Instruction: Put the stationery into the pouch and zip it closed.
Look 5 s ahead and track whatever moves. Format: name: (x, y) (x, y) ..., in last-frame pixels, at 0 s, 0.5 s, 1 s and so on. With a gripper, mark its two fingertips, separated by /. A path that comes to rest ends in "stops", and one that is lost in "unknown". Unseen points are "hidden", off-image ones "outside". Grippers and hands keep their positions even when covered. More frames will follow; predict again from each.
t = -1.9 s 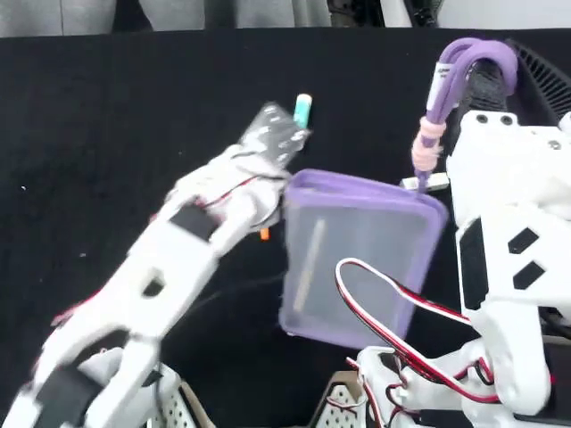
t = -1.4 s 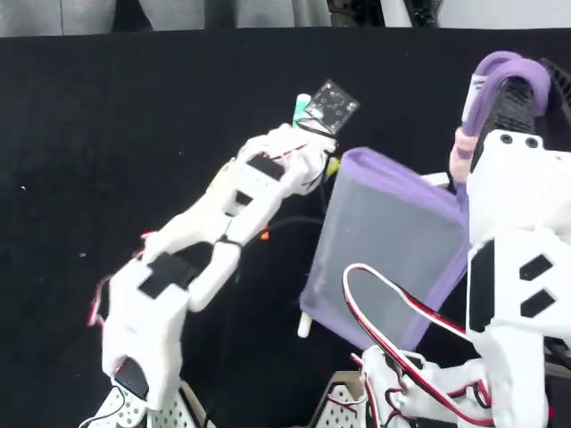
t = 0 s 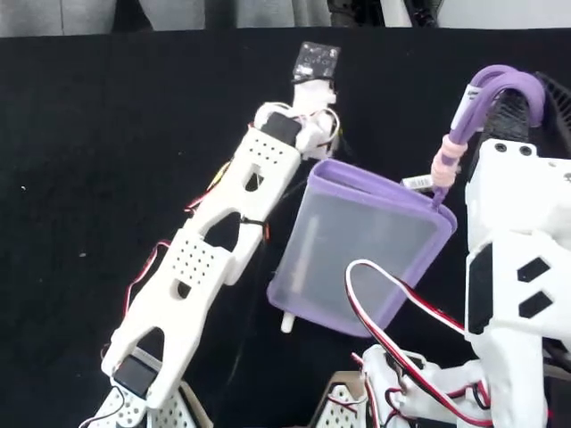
purple mesh pouch: (361, 248) (362, 248) (363, 248) (363, 248) (360, 253) (358, 257) (355, 262) stops
left gripper: (299, 138)/(337, 143) (295, 128)/(333, 135) (291, 119)/(330, 127) (287, 109)/(326, 119) (282, 115)/(319, 124) (277, 121)/(312, 128) (272, 127)/(305, 132) (275, 127)/(307, 132) (279, 127)/(308, 133) (284, 132)/(304, 136) (290, 135)/(307, 139)
right gripper: (513, 78)/(537, 72) (512, 80)/(536, 73) (511, 81)/(536, 75) (510, 82)/(535, 76) (514, 91)/(539, 84) (517, 100)/(542, 92) (521, 109)/(546, 101) stops

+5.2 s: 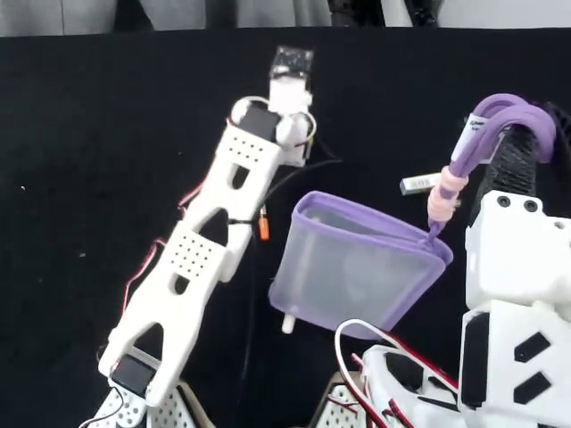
purple mesh pouch: (355, 266) (355, 266) (351, 271) (351, 275) (351, 275) (351, 275) (347, 274) (342, 280) (341, 284) (341, 284) (346, 285)
green and white glue stick: hidden (205, 27) hidden (20, 76) (126, 96) (174, 218) (172, 262) (185, 274) (189, 276) (186, 276) hidden
left gripper: (293, 136)/(310, 140) (197, 51)/(220, 56) (110, 45)/(149, 44) (11, 159)/(87, 150) (92, 152)/(153, 171) (157, 247)/(175, 253) (156, 286)/(177, 294) (158, 264)/(188, 270) (169, 238)/(203, 244) (189, 230)/(221, 241) (214, 222)/(244, 236)
right gripper: (521, 109)/(546, 102) (521, 109)/(546, 102) (486, 109)/(509, 101) (482, 110)/(503, 102) (481, 110)/(501, 102) (481, 110)/(501, 102) (486, 123)/(510, 115) (490, 131)/(515, 123) stops

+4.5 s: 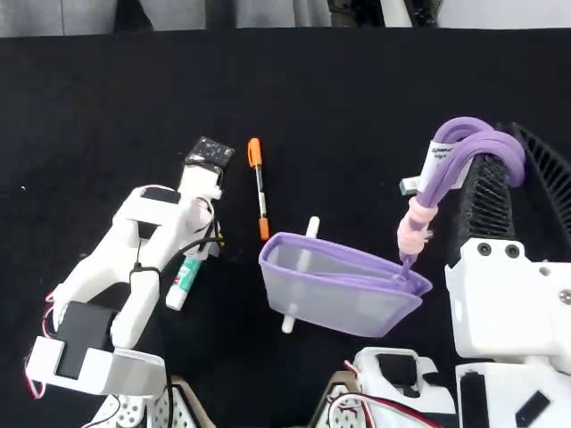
yellow pen: hidden hidden hidden (255, 223) hidden hidden hidden hidden hidden (222, 112) (220, 107)
orange marker pen: (259, 189) (264, 188) (269, 188) stops
left gripper: (189, 230)/(221, 241) (214, 222)/(244, 236) (239, 213)/(266, 231) (262, 204)/(289, 224) (271, 200)/(295, 219) (277, 198)/(300, 217) (283, 198)/(299, 211) (283, 196)/(290, 202) (255, 136)/(265, 140) (208, 71)/(231, 74) (183, 60)/(212, 62)
right gripper: (490, 131)/(514, 122) (490, 131)/(514, 122) (490, 131)/(514, 122) (489, 131)/(513, 123) (485, 125)/(507, 117) (482, 120)/(502, 112) stops

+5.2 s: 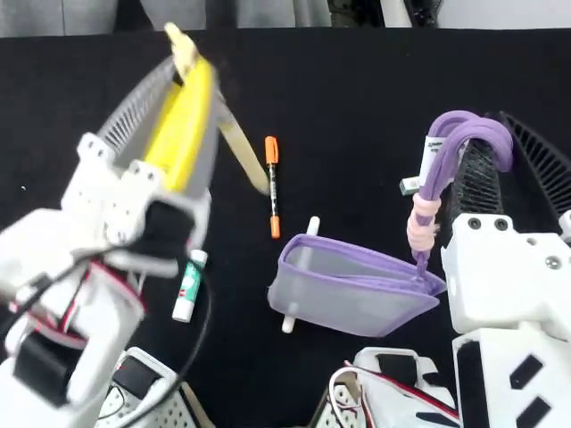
green and white glue stick: (190, 285) hidden hidden hidden (190, 285) (190, 285) (190, 285) (190, 285) (185, 281) (180, 278) (191, 183)
yellow pen: (219, 111) (259, 154) (298, 198) (330, 234) (344, 309) stops
left gripper: (175, 57)/(203, 58) (236, 109)/(260, 116) (297, 162)/(317, 173) (350, 212)/(372, 236) (228, 160)/(273, 183) (153, 193)/(204, 198) (156, 254)/(198, 259) (176, 257)/(211, 262) (179, 253)/(208, 258) (182, 250)/(205, 254) (182, 154)/(214, 157)

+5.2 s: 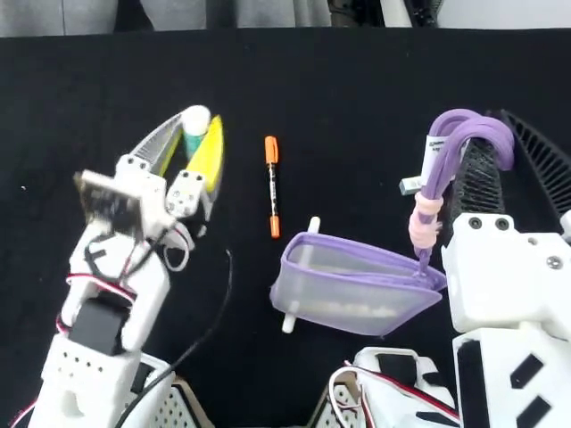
green and white glue stick: (195, 143) (259, 154) (313, 204) (334, 242) (333, 261) (327, 280) stops
left gripper: (182, 112)/(219, 116) (242, 124)/(286, 137) (301, 175)/(343, 197) (336, 212)/(365, 240) (292, 188)/(327, 207) (211, 132)/(261, 135) (222, 143)/(267, 137) (254, 154)/(291, 145) (262, 156)/(292, 147) (265, 154)/(285, 147) (265, 146)/(276, 144)

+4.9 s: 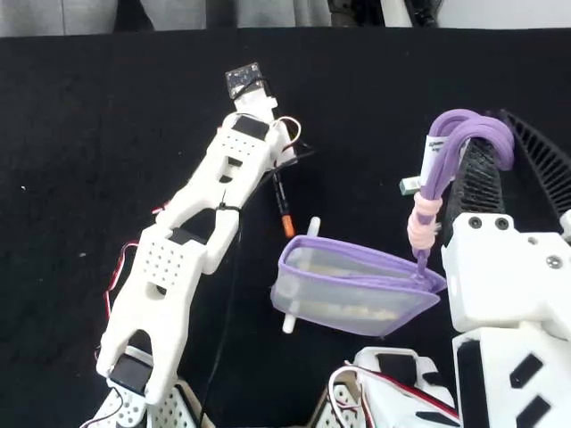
purple mesh pouch: (352, 286) (352, 286) (352, 286) (352, 286) (352, 286) (352, 286) (352, 286) (357, 282) (355, 285) (354, 282) (335, 272)
green and white glue stick: (326, 284) (326, 284) (326, 284) (326, 284) (326, 284) (326, 284) (326, 284) hidden hidden (323, 285) (309, 282)
orange marker pen: (278, 187) (276, 161) (269, 121) (270, 113) (275, 177) (289, 194) (318, 196) (326, 218) (313, 256) (332, 268) (312, 255)
left gripper: (265, 152)/(277, 149) (262, 118)/(275, 115) (256, 66)/(274, 62) (262, 54)/(287, 53) (277, 112)/(302, 116) (279, 137)/(310, 149) (307, 148)/(340, 165) (336, 176)/(358, 195) (322, 206)/(355, 239) (201, 208)/(232, 232) (160, 151)/(187, 155)
right gripper: (481, 118)/(502, 110) (481, 118)/(502, 110) (481, 118)/(502, 110) (481, 118)/(502, 110) (481, 118)/(502, 110) (481, 118)/(502, 110) (481, 118)/(502, 110) (482, 118)/(504, 110) (482, 118)/(503, 110) (510, 113)/(533, 107) (536, 97)/(560, 92)

